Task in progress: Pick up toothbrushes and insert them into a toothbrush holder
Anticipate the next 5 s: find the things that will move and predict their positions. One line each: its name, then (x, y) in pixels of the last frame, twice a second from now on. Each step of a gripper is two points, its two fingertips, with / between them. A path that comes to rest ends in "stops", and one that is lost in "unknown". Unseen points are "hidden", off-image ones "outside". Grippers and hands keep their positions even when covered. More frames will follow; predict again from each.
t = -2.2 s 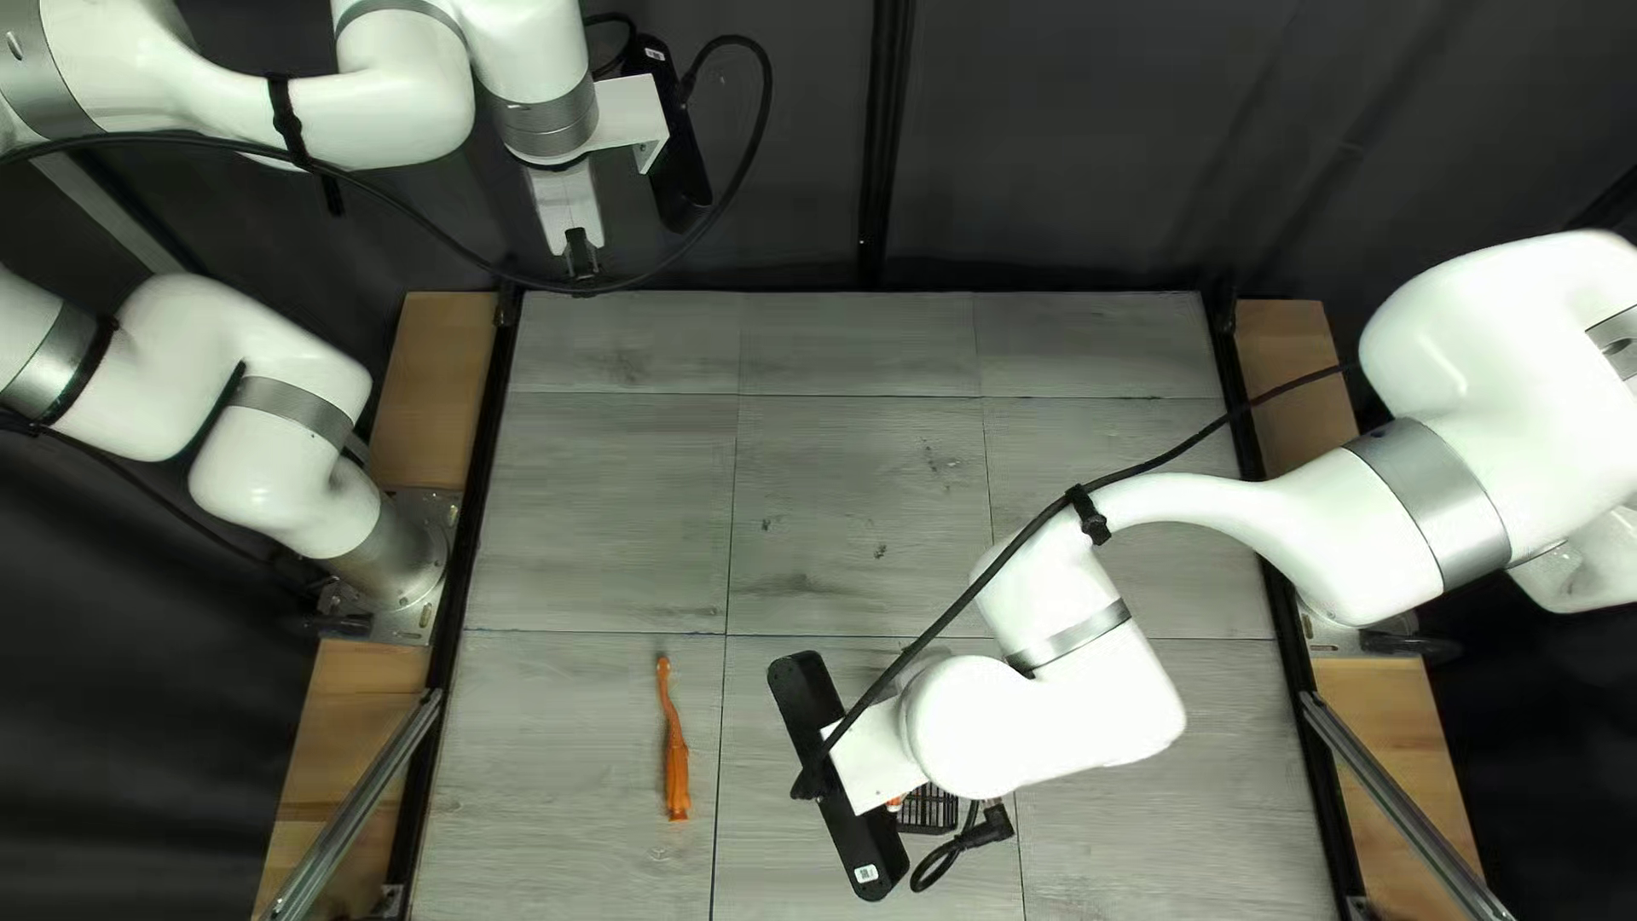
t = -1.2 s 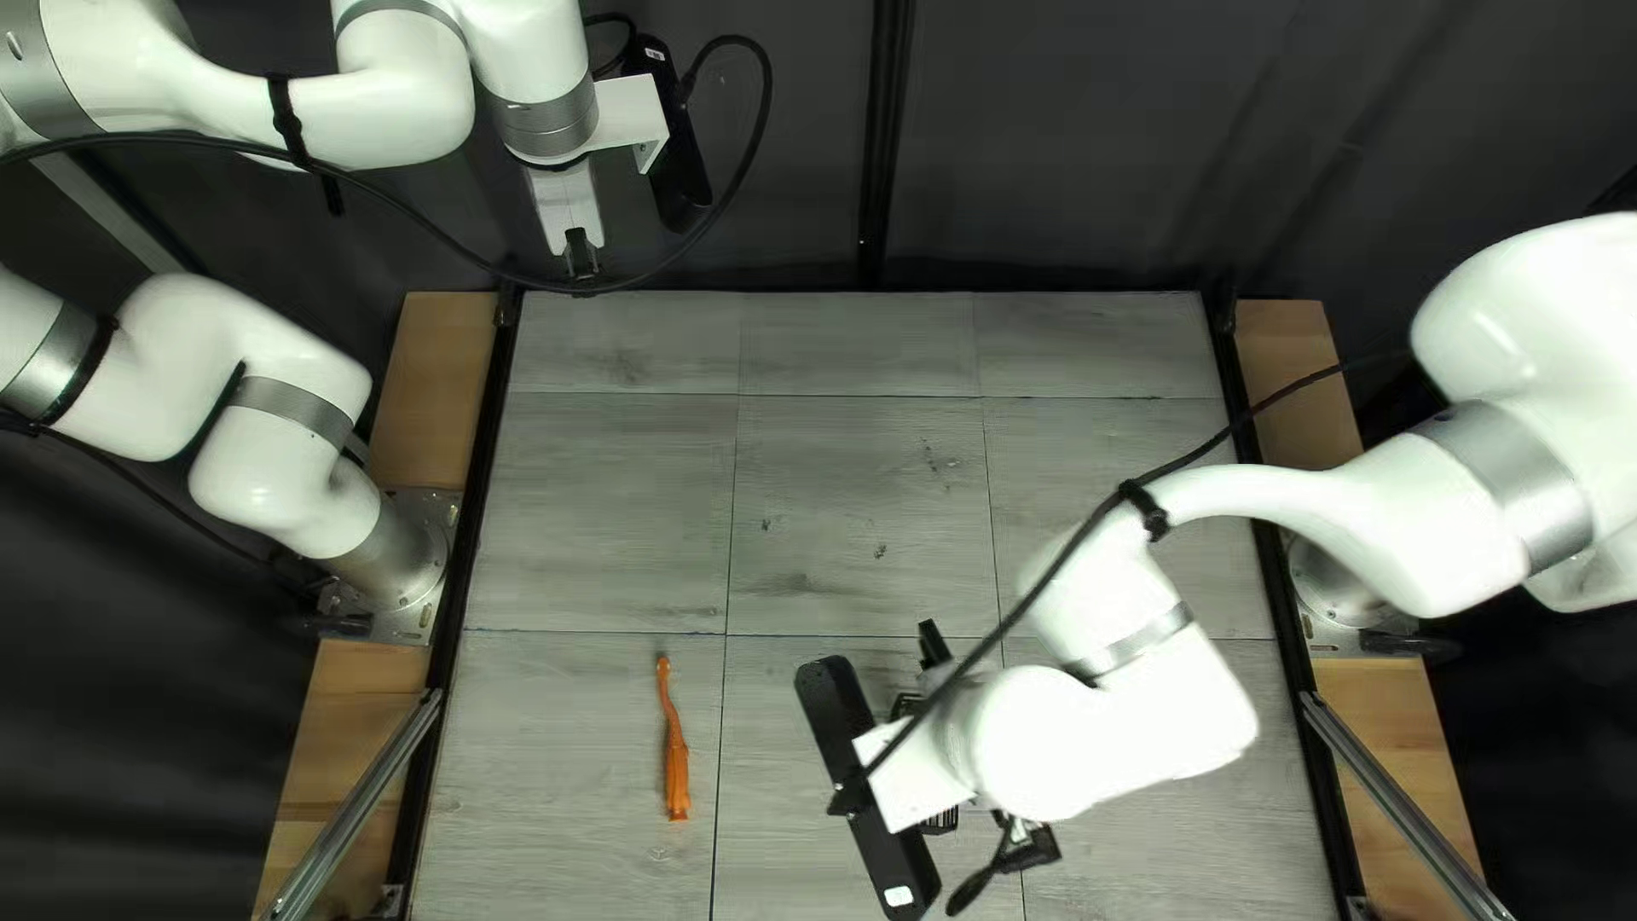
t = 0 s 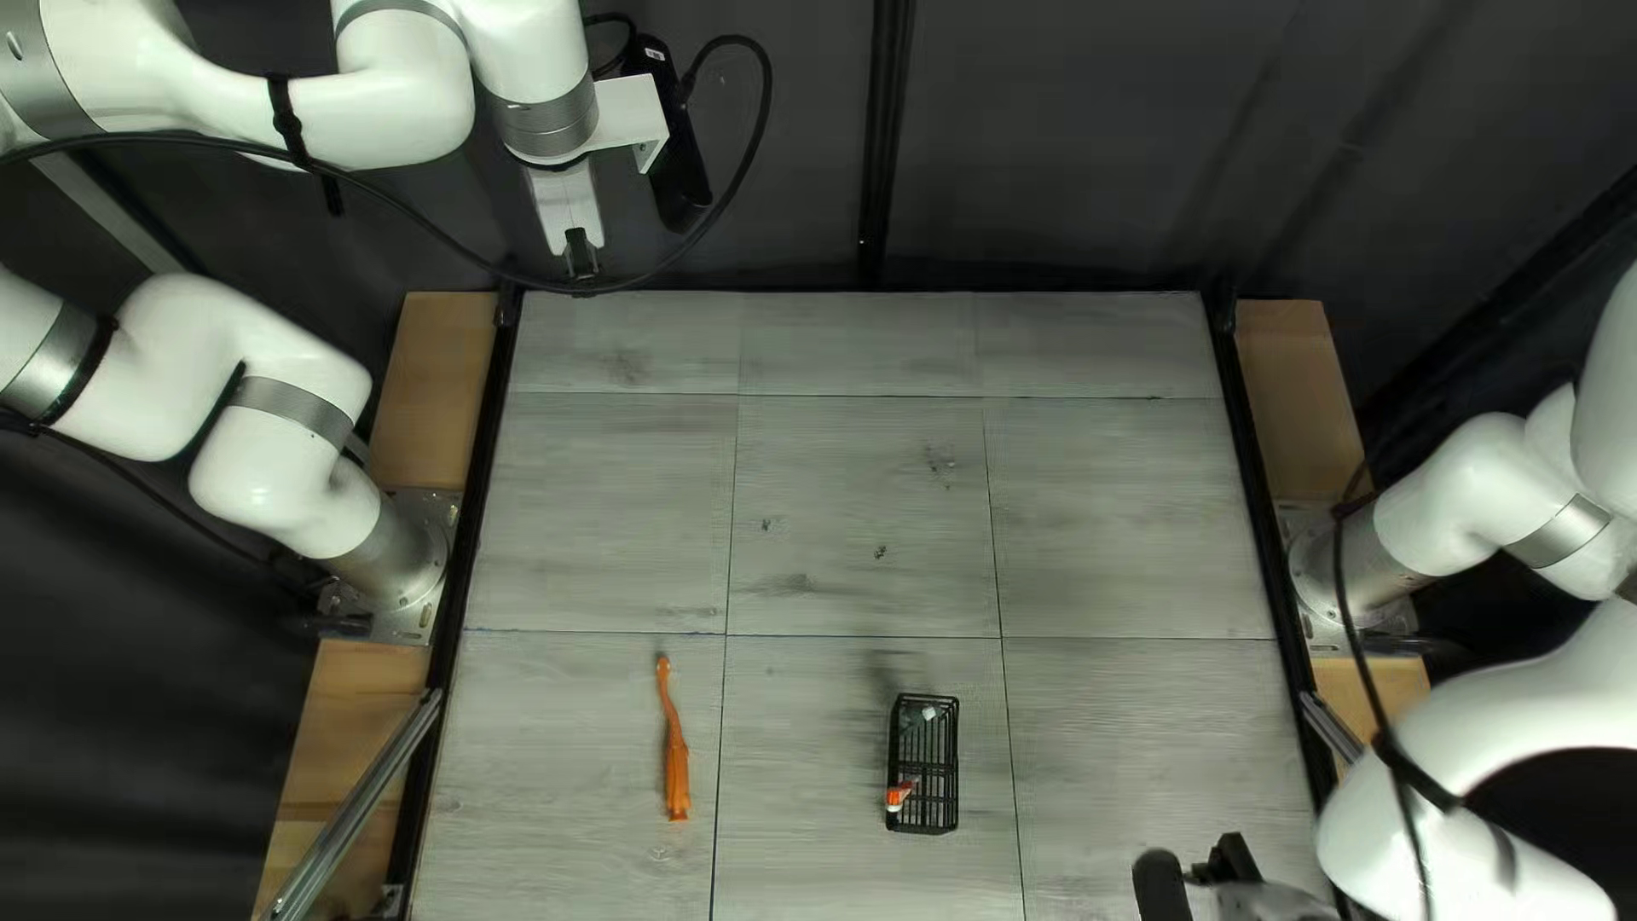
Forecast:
robot's left gripper: (567, 207)/(587, 284) (567, 207)/(587, 284) (567, 207)/(587, 284) (626, 371)/(594, 458) (647, 422)/(603, 508) (709, 687)/(620, 732) (722, 734)/(632, 768) (725, 778)/(633, 800) (721, 791)/(631, 793) (687, 794)/(660, 796) (670, 798)/(670, 798)
robot's right gripper: outside/(1202, 883) outside/(1253, 874) stops

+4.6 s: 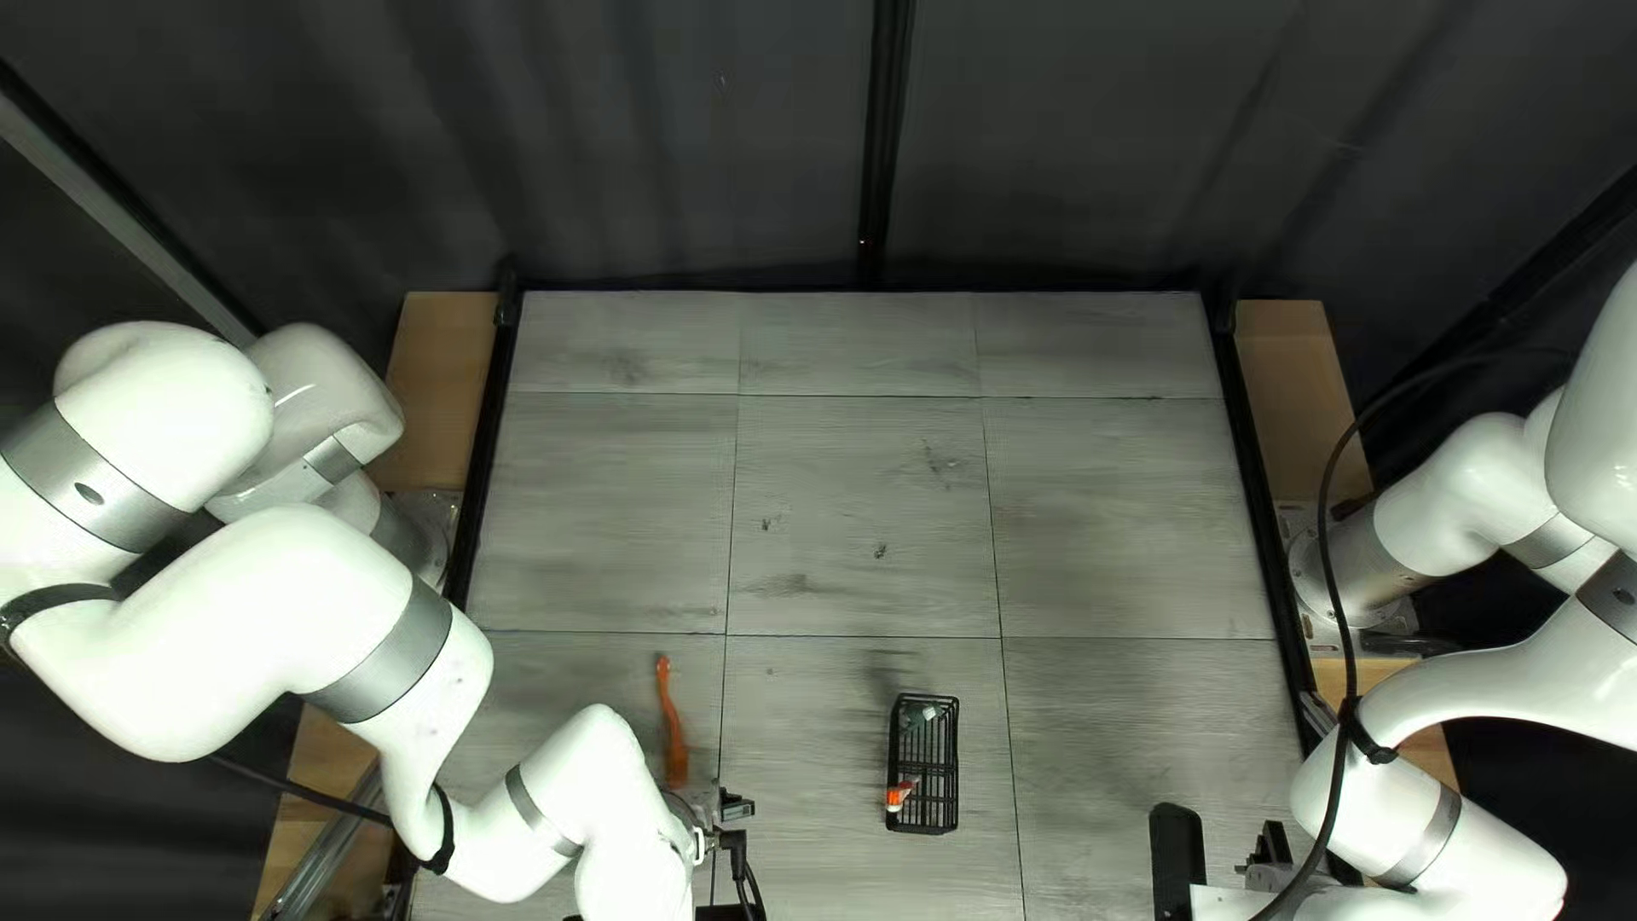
orange toothbrush: (673, 744) (675, 742) (698, 727) (698, 716) stops
robot's left gripper: (674, 792)/(674, 792) (670, 797)/(670, 797) (705, 803)/(645, 783) (702, 776)/(618, 747) (668, 739)/(590, 705) (670, 749)/(595, 706) (697, 736)/(627, 680) (695, 729)/(636, 662) (671, 757)/(629, 680) (664, 769)/(628, 689) (654, 726)/(653, 726)

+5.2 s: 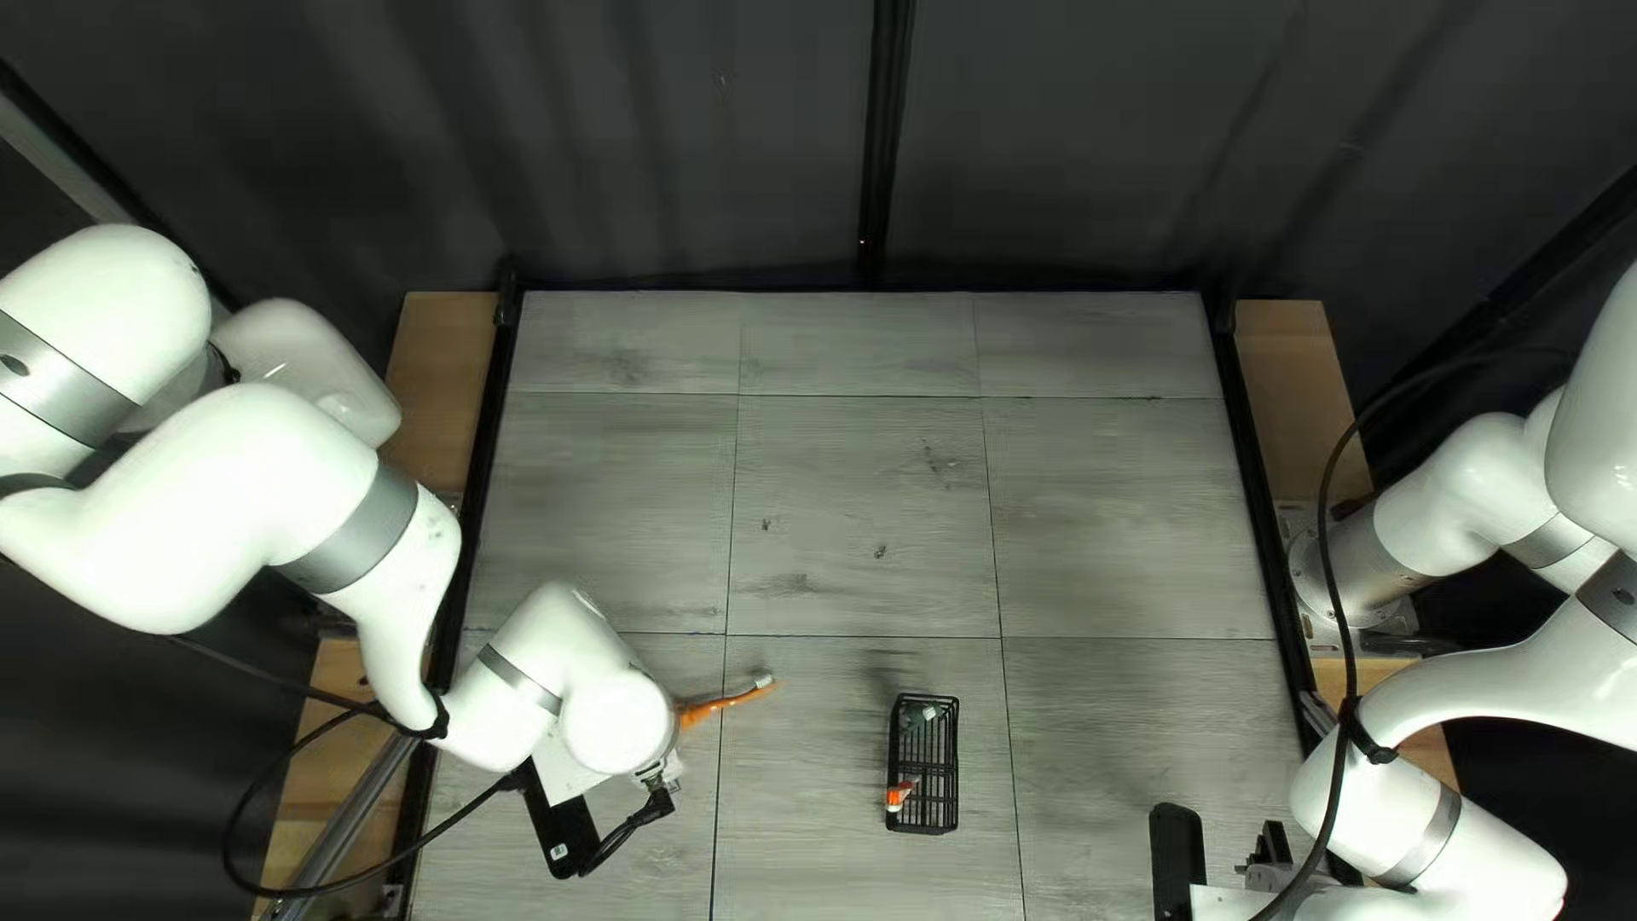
orange toothbrush: (698, 711) (712, 670) (726, 629) (728, 661) (732, 689) (742, 698) stops
robot's left gripper: (655, 731)/(655, 731) (661, 734)/(661, 734) (694, 677)/(694, 677) (692, 694)/(692, 694) (690, 718)/(690, 718) (704, 721)/(704, 721) stops
robot's right gripper: outside/(1257, 877) outside/(1257, 877) outside/(1257, 877) outside/(1257, 877) outside/(1256, 876) (1227, 861)/(1214, 747) (1206, 795)/(1186, 679) (1180, 734)/(1184, 624) (1037, 678)/(1047, 577) (953, 699)/(953, 594) (952, 710)/(939, 605)

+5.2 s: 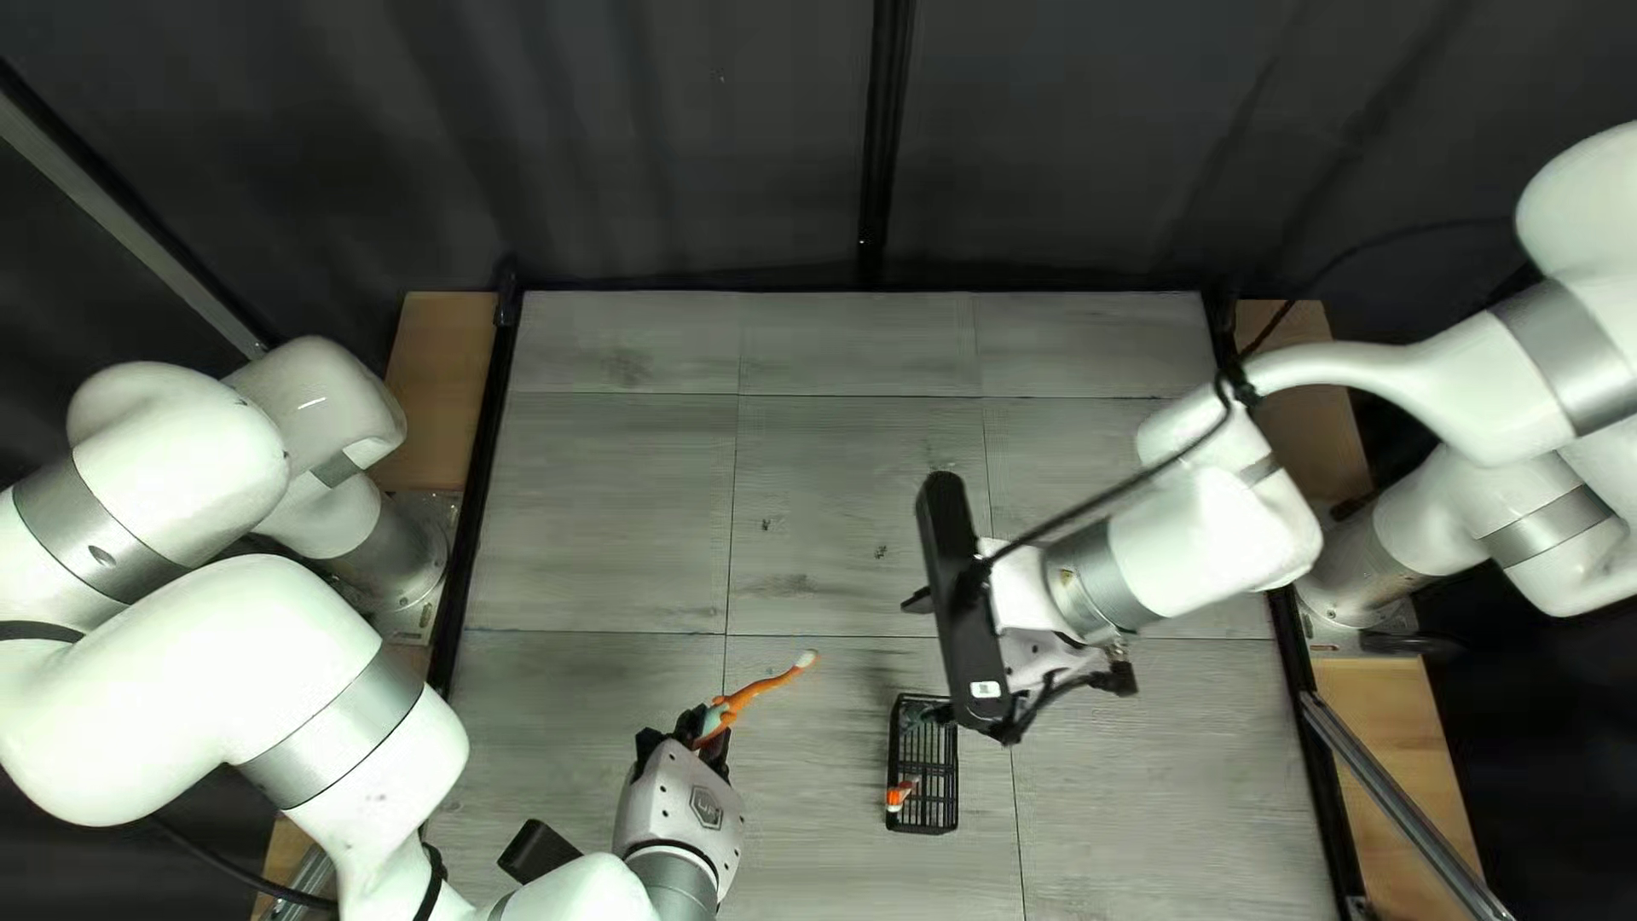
orange toothbrush: (742, 698) (742, 698) (742, 698) (742, 698) (742, 698) (742, 699) (753, 699) (807, 675) (910, 609) (1004, 667) (1062, 668)
robot's left gripper: (704, 721)/(704, 721) (704, 721)/(704, 721) (704, 721)/(704, 721) (704, 721)/(704, 721) (704, 721)/(704, 721) (704, 721)/(704, 721) (735, 759)/(667, 700) (735, 759)/(667, 700) (735, 759)/(667, 700) (763, 701)/(689, 644) (787, 508)/(696, 494)
robot's right gripper: (936, 710)/(918, 607) (873, 681)/(855, 585) (854, 670)/(837, 576) (839, 696)/(818, 600) (829, 708)/(806, 611) (805, 664)/(801, 649) (808, 663)/(807, 658) (861, 653)/(861, 652) (968, 587)/(968, 584) (1063, 668)/(1063, 666) (1144, 668)/(1144, 666)

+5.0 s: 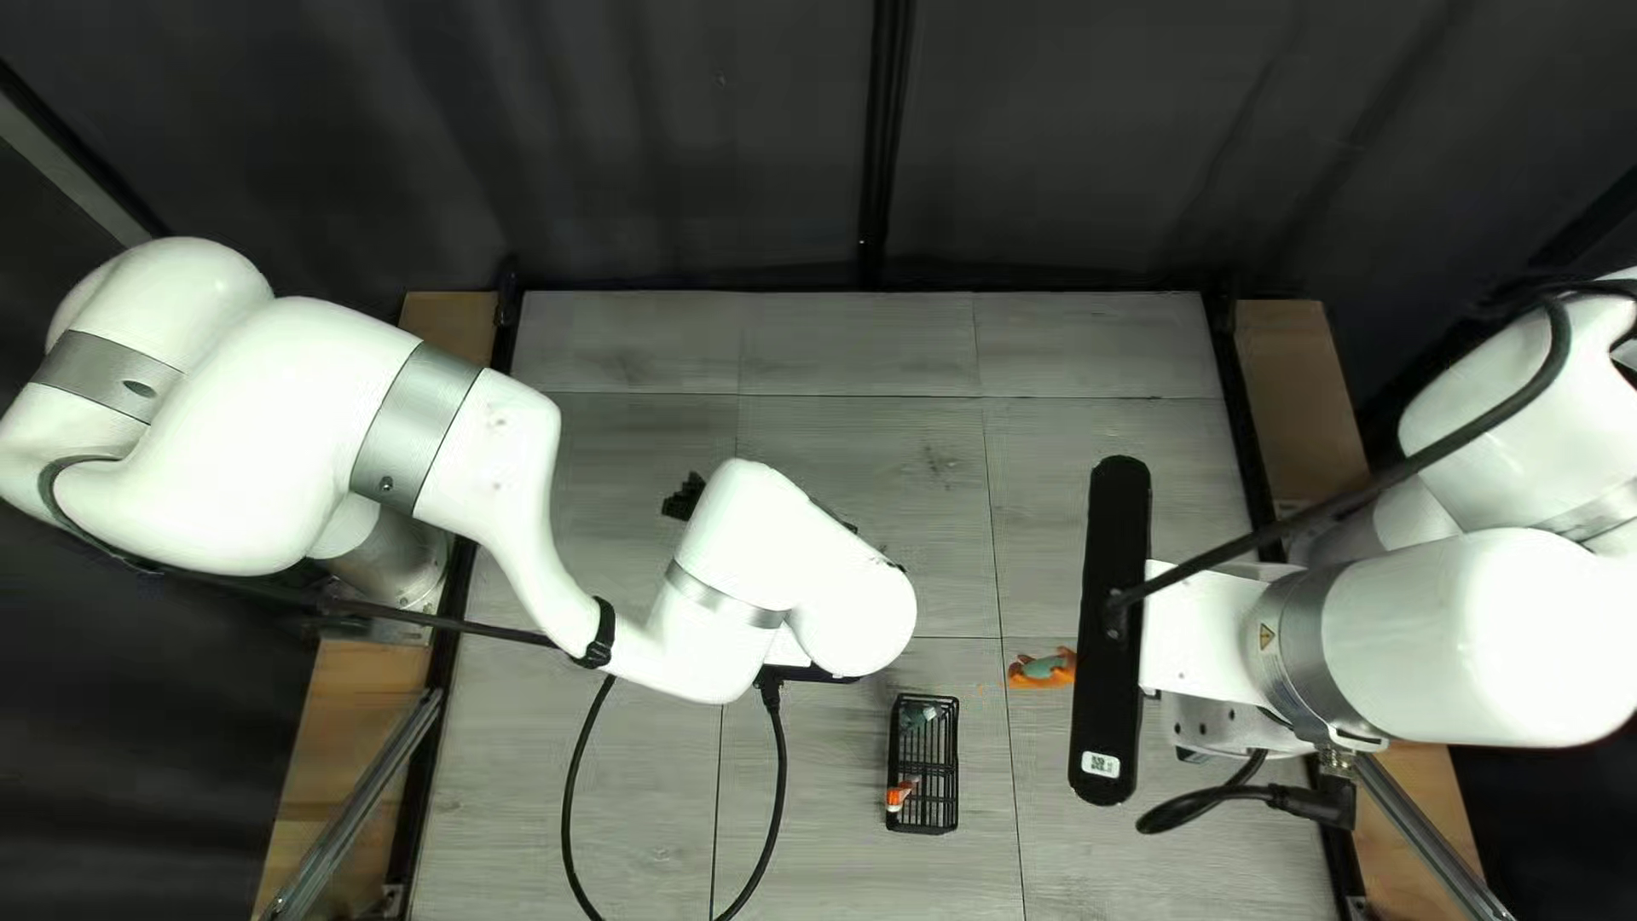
orange toothbrush: (1067, 668) (1067, 687) (1067, 706) (1073, 737) hidden hidden hidden hidden hidden hidden hidden
robot's left gripper: (784, 500)/(693, 489) (753, 465)/(665, 504) (704, 474)/(634, 544) (577, 445)/(581, 540) (565, 471)/(564, 566) (504, 512)/(502, 615) (464, 531)/(469, 634) stops
robot's right gripper: (1147, 670)/(1147, 668) (1134, 689)/(1134, 687) (1147, 706)/(1147, 705) (1136, 734)/(1136, 732) (1142, 755)/(1142, 754) (1120, 762)/(1120, 761) (1105, 806)/(1105, 806) (1063, 835)/(1063, 835) (1016, 790)/(1016, 789) (994, 763)/(994, 762) (985, 773)/(985, 772)

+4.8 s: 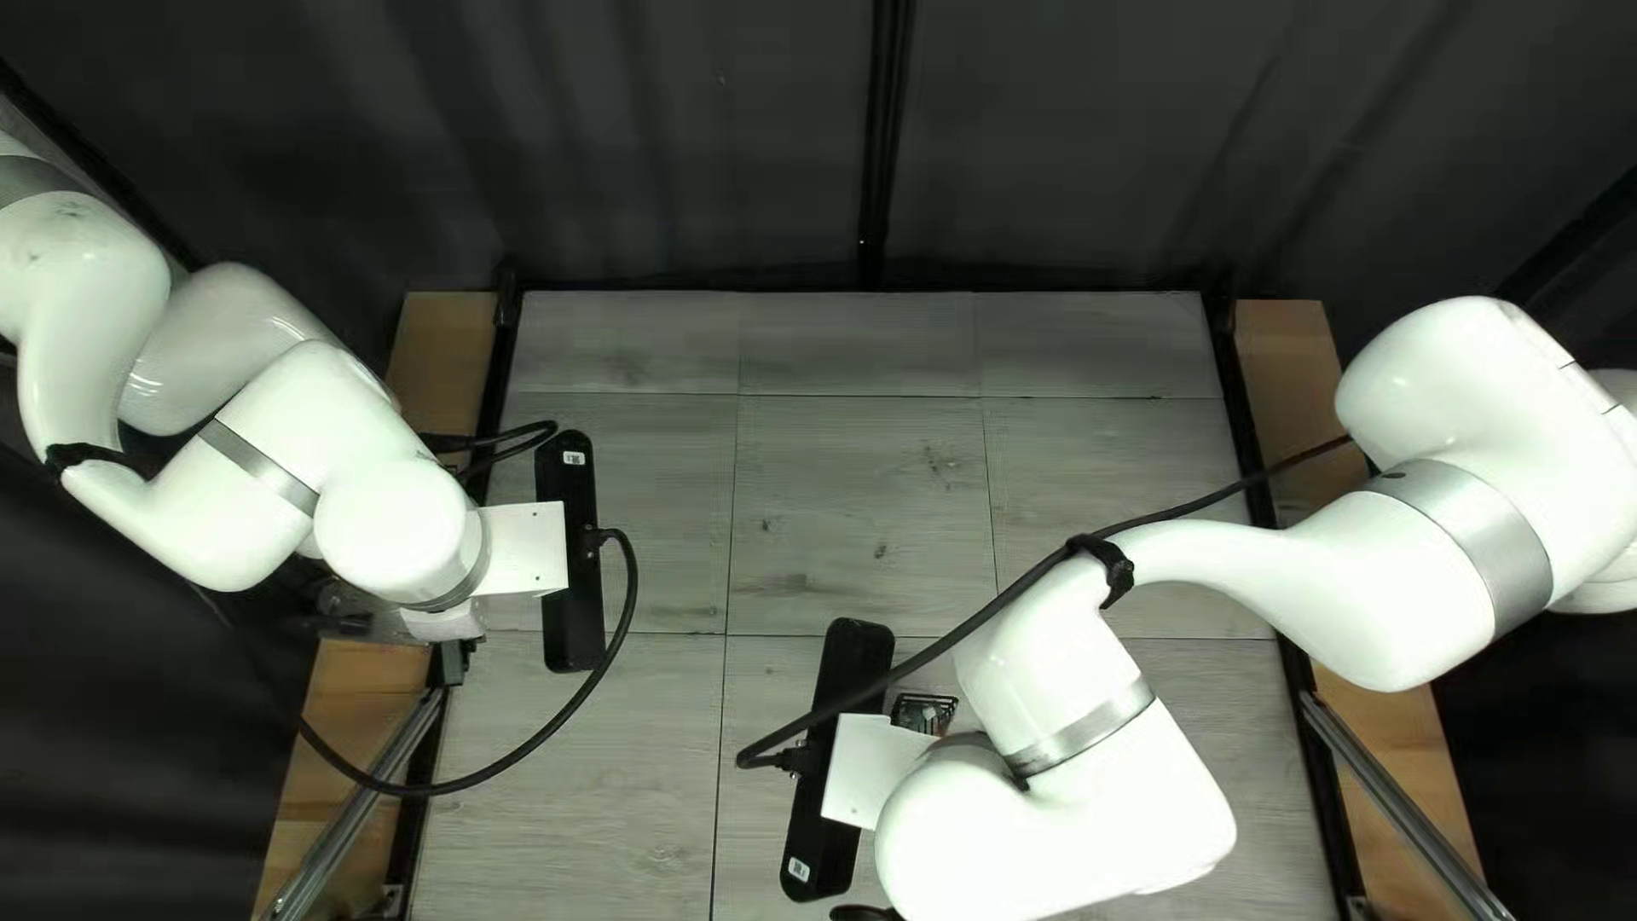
robot's right gripper: (989, 764)/(989, 763) (981, 778)/(981, 778) (976, 772)/(976, 771) (975, 762)/(975, 761) (972, 761)/(973, 760) (967, 761)/(967, 759) (965, 763)/(965, 762) (963, 765)/(963, 764) (961, 757)/(961, 757) (956, 760)/(956, 759) (952, 814)/(964, 714)

